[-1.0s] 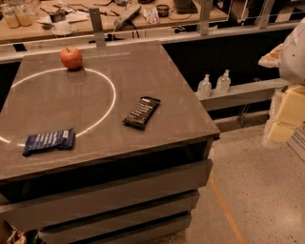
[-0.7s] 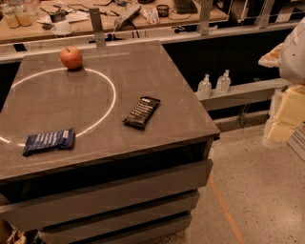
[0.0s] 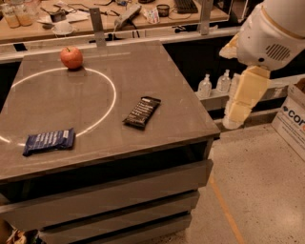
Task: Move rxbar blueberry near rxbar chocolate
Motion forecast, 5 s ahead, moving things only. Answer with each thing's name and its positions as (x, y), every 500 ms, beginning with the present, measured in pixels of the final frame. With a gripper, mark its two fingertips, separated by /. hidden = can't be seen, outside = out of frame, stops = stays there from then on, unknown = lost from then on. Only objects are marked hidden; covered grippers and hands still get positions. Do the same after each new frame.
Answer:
robot gripper: (232, 126)/(229, 117) (202, 120)/(201, 111) (172, 113)/(172, 104) (143, 106)/(145, 97) (117, 104)/(119, 95) (94, 113)/(98, 101) (79, 132)/(83, 116) (66, 150)/(70, 129) (55, 163)/(59, 137) (53, 159)/(57, 135) (54, 148)/(55, 139)

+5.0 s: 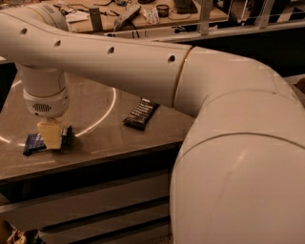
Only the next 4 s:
blue rxbar blueberry bar: (48, 141) (49, 141) (76, 111) (106, 80) (119, 78) (132, 75) (135, 85) (135, 90) (142, 97)
robot gripper: (54, 148)/(55, 139) (55, 148)/(56, 138) (82, 119)/(83, 110) (113, 89)/(113, 81) (125, 86)/(125, 78) (137, 82)/(137, 74) (140, 91)/(140, 83) (139, 95)/(139, 86) (140, 100)/(141, 87)

